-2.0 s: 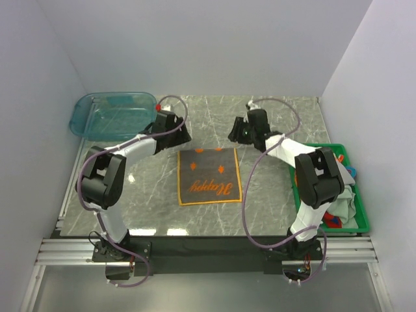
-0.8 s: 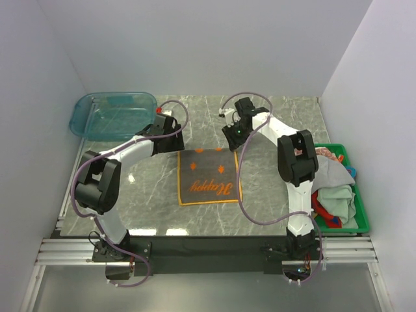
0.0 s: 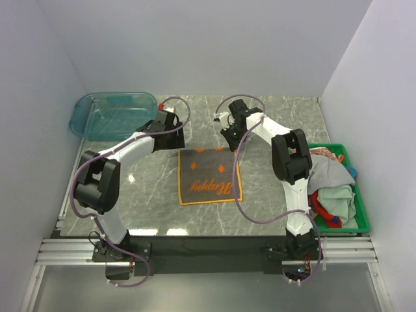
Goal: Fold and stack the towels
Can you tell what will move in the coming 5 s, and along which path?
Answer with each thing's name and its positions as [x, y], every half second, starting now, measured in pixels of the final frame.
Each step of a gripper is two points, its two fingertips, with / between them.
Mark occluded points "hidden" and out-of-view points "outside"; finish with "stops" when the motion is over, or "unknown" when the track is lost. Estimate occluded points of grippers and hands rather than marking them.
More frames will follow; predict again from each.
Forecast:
dark gray and orange towel: [209, 176] [209, 176] [209, 176] [209, 176] [209, 176] [210, 175] [210, 175] [210, 175] [210, 175] [209, 173] [207, 166]
robot's left gripper: [169, 146]/[183, 145] [172, 145]/[184, 147] [177, 146]/[184, 148] [177, 149]/[183, 151] [177, 149]/[185, 151] [177, 145]/[185, 146] [177, 146]/[184, 147] [178, 151]/[184, 152] [178, 150]/[184, 152] [182, 150]/[182, 150] [180, 143]/[180, 143]
robot's right gripper: [231, 151]/[232, 150] [232, 151]/[232, 151] [232, 150]/[232, 150] [232, 150]/[232, 150] [232, 150]/[232, 150] [233, 149]/[233, 149] [233, 149]/[233, 149] [233, 149]/[233, 149] [233, 149]/[233, 149] [233, 148]/[233, 148] [232, 139]/[232, 139]

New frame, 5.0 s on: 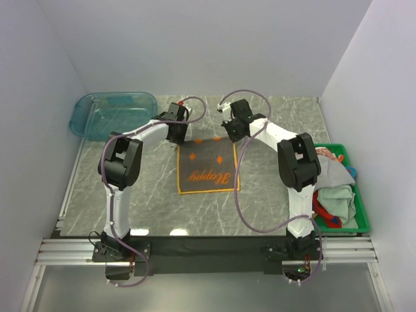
robot's left gripper: [180, 143]/[180, 143] [178, 134]/[178, 134] [180, 146]/[180, 146] [179, 142]/[179, 142] [179, 133]/[179, 133] [177, 139]/[177, 139] [179, 156]/[179, 156] [180, 168]/[181, 168] [171, 177]/[173, 176] [166, 170]/[182, 168] [182, 166]/[195, 162]
robot's right gripper: [232, 139]/[232, 139] [234, 135]/[234, 135] [237, 141]/[237, 141] [238, 139]/[238, 139] [237, 130]/[237, 130] [237, 137]/[237, 137] [238, 149]/[238, 149] [239, 159]/[239, 159] [244, 166]/[244, 166] [238, 168]/[244, 166] [233, 157]/[237, 157]

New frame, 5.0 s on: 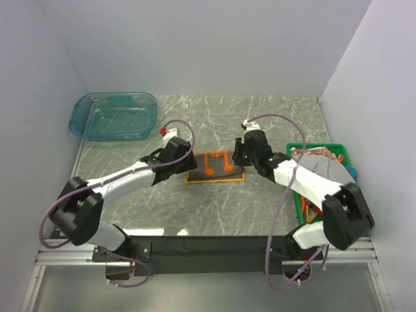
robot's left gripper: [182, 166]/[196, 162] [188, 170]/[197, 168] [180, 175]/[194, 170] [182, 179]/[195, 174] [183, 180]/[194, 176] [183, 181]/[192, 178] [186, 180]/[186, 180] [184, 171]/[184, 171] [180, 181]/[180, 181] [172, 178]/[186, 173] [188, 159]/[195, 156]
robot's right gripper: [233, 157]/[237, 157] [233, 169]/[236, 170] [237, 167]/[244, 169] [236, 166]/[243, 170] [238, 168]/[243, 171] [241, 171]/[241, 171] [241, 171]/[241, 171] [242, 165]/[242, 165] [238, 179]/[238, 179] [236, 166]/[245, 170] [222, 151]/[230, 155]

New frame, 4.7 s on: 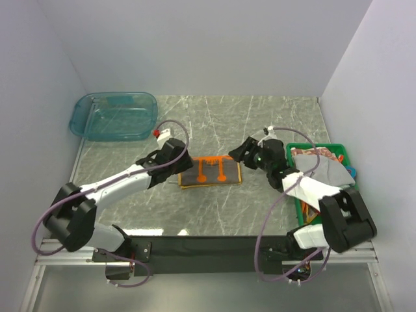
robot's left gripper: [182, 165]/[192, 161] [186, 162]/[191, 159] [182, 163]/[190, 158] [186, 186]/[192, 182] [181, 187]/[188, 182] [183, 188]/[189, 186] [181, 162]/[185, 159] [175, 167]/[181, 163] [141, 162]/[159, 150] [124, 169]/[142, 156] [125, 169]/[143, 157]
robot's right gripper: [229, 153]/[239, 157] [222, 155]/[230, 159] [227, 147]/[234, 151] [229, 174]/[235, 177] [233, 172]/[238, 175] [234, 162]/[239, 164] [226, 154]/[231, 157] [229, 154]/[234, 157] [197, 158]/[211, 154] [176, 190]/[187, 181] [180, 189]/[187, 183]

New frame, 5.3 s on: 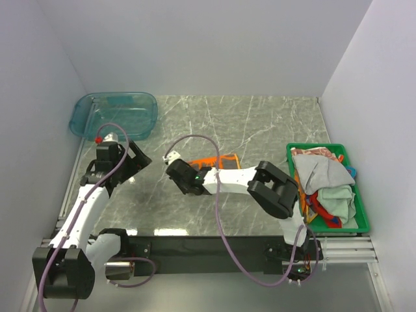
dark gray and orange towel: [211, 174] [212, 175] [213, 174] [214, 173] [212, 174] [204, 167] [188, 144] [162, 121] [144, 111] [138, 111] [131, 116]
robot's left gripper: [134, 172]/[150, 160] [165, 180]/[179, 169] [179, 185]/[192, 172] [184, 185]/[194, 171] [191, 183]/[194, 180] [187, 175]/[187, 175] [168, 135]/[168, 135] [141, 99]/[141, 99] [123, 110]/[123, 110] [120, 111]/[120, 111] [119, 114]/[119, 114]
robot's right gripper: [185, 185]/[185, 185] [191, 191]/[191, 191] [192, 192]/[192, 192] [190, 185]/[190, 185] [190, 186]/[190, 186] [193, 184]/[205, 177] [218, 182]/[236, 174] [220, 187]/[237, 179] [218, 189]/[234, 180] stops

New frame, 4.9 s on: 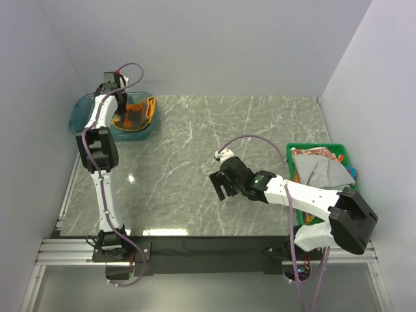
dark gray and orange towel: [132, 115] [127, 120] [120, 120] stops
light gray towel: [322, 173] [322, 173] [322, 173] [322, 173] [322, 173] [322, 173] [322, 173] [315, 171] [273, 160] [229, 160] [206, 165]
pale green towel: [338, 204] [338, 204] [338, 204] [338, 204] [338, 204] [338, 204] [338, 204] [338, 203] [335, 196] [334, 192] [334, 192]
robot's left gripper: [119, 113]/[119, 113] [113, 114]/[113, 114] [104, 114]/[107, 115] [89, 108]/[108, 108] [90, 81]/[114, 72] [128, 152]/[149, 149] [136, 151]/[156, 149] [141, 155]/[161, 152] [141, 155]/[161, 152] [133, 152]/[154, 149] [141, 158]/[160, 151]
robot's right gripper: [218, 191]/[234, 182] [218, 192]/[234, 183] [217, 192]/[233, 183] [218, 190]/[234, 181] [242, 152]/[264, 152] [308, 147]/[323, 163] [319, 161]/[326, 170] [320, 160]/[320, 160] [274, 133]/[274, 133] [191, 159]/[192, 159] [200, 170]/[215, 164]

